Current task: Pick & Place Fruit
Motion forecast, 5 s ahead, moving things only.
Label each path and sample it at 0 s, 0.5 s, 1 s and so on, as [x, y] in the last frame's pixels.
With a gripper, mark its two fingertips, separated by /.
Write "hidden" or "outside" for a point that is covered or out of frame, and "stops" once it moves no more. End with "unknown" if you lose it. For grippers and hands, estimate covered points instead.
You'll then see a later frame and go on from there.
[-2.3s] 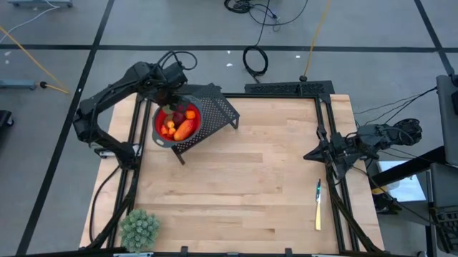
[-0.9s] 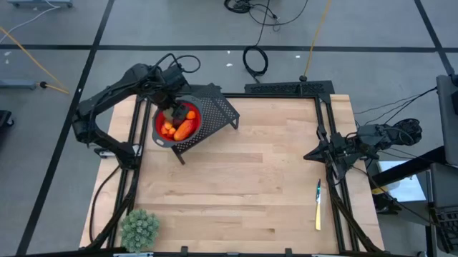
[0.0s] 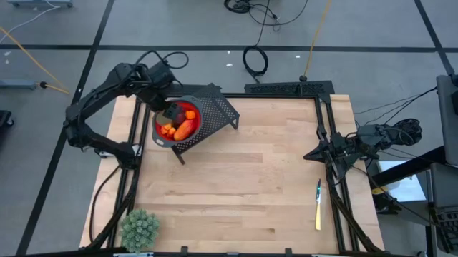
green-brown kiwi: [165, 117] [164, 114] [166, 111] [168, 110] [169, 110] stops
robot's left gripper: [166, 111]/[175, 116] [164, 105]/[173, 110] [165, 103]/[174, 108] [163, 102]/[175, 110] [159, 99]/[173, 108] [164, 106]/[174, 113] [176, 110]/[178, 113] [177, 117]/[177, 117] [174, 134]/[174, 134] [167, 145]/[166, 145] [158, 151]/[158, 151]
robot's right gripper: [303, 158]/[303, 158] [303, 158]/[303, 158] [303, 158]/[303, 158] [303, 158]/[303, 158] [303, 158]/[303, 158] [303, 158]/[303, 158] [303, 157]/[303, 157] [295, 160]/[295, 160] [287, 154]/[287, 154] [282, 150]/[282, 150] [279, 149]/[279, 149]

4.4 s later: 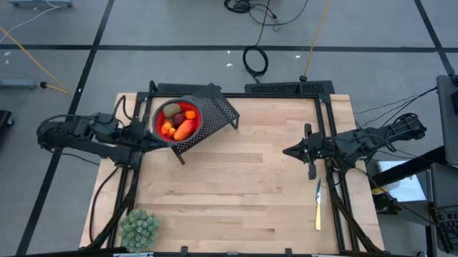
robot's left gripper: [169, 145]/[168, 145] [159, 149]/[159, 149] [159, 155]/[159, 155] [166, 163]/[166, 163] [164, 161]/[164, 161] stops
robot's right gripper: [283, 151]/[283, 151] [280, 149]/[280, 149] [282, 153]/[282, 153] [285, 160]/[285, 160] [288, 166]/[288, 166] [298, 186]/[298, 186] [304, 196]/[307, 195] [304, 203]/[315, 200] [308, 211]/[319, 209] [314, 214]/[326, 212] [314, 214]/[324, 212]

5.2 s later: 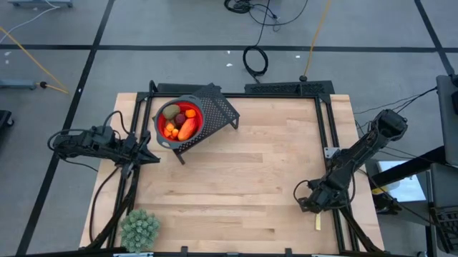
yellow-handled knife: [318, 205] [313, 202] [308, 199] [303, 196] [290, 183] [277, 169] [265, 155] [254, 137] [243, 119] [235, 107] [228, 101]
robot's left gripper: [160, 161]/[160, 162] [160, 161]/[160, 162] [160, 161]/[160, 162] [160, 161]/[160, 162] [160, 161]/[160, 162] [160, 161]/[160, 162] [160, 161]/[160, 161] [160, 161]/[160, 161] [160, 161]/[160, 161] [161, 160]/[160, 160] [162, 150]/[162, 150]
robot's right gripper: [315, 213]/[324, 212] [313, 213]/[318, 213] [312, 212]/[314, 212] [304, 204]/[306, 204] [297, 201]/[299, 200] [283, 182]/[285, 182] [266, 160]/[267, 160] [258, 144]/[260, 143] [247, 128]/[249, 127] [237, 114]/[239, 113] [234, 113]/[235, 112]

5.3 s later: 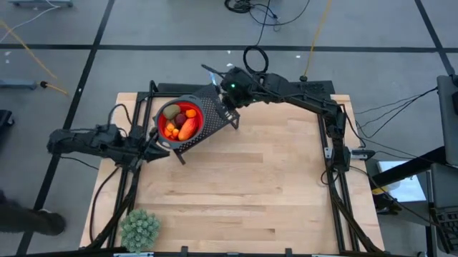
yellow-handled knife: [223, 97] [219, 99] [217, 102] [219, 103] [219, 102] [219, 102] [219, 103] [219, 104] [218, 104] [215, 108] [213, 109]
robot's right gripper: [224, 104]/[225, 102] [221, 104]/[223, 103] [220, 110]/[222, 109] [222, 112]/[223, 111] [222, 114]/[224, 113] [222, 110]/[224, 109] [223, 114]/[225, 113] [223, 113]/[224, 112] [221, 112]/[222, 111] [218, 115]/[219, 114] [217, 114]/[219, 113]

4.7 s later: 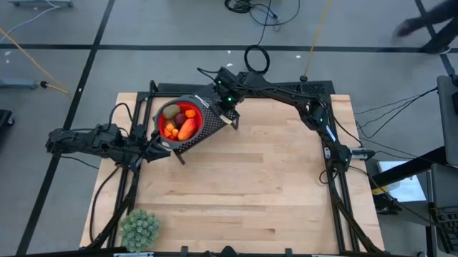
robot's right gripper: [217, 114]/[219, 113] [217, 114]/[219, 113] [214, 111]/[216, 110] [216, 111]/[221, 108] [231, 108]/[231, 108] [233, 114]/[233, 114] [237, 109]/[237, 109] [232, 113]/[232, 113] [229, 118]/[229, 118] [227, 122]/[227, 122] [226, 126]/[226, 126]

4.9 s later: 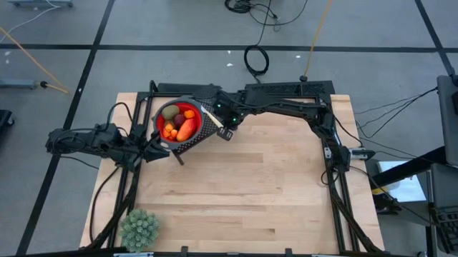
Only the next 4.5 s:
robot's left gripper: [170, 155]/[170, 155] [170, 155]/[170, 155] [170, 156]/[170, 156] [170, 150]/[170, 150] [165, 147]/[165, 147] [167, 139]/[167, 139] [163, 124]/[164, 124] [156, 136]/[156, 136] [152, 143]/[152, 143] [161, 155]/[161, 155]
robot's right gripper: [226, 126]/[226, 126] [224, 126]/[224, 126] [229, 113]/[229, 113] [235, 98]/[235, 98] [237, 96]/[237, 96] [239, 88]/[239, 88] [243, 79]/[243, 79] [259, 91]/[259, 91] [290, 98]/[290, 98] [298, 104]/[298, 104]

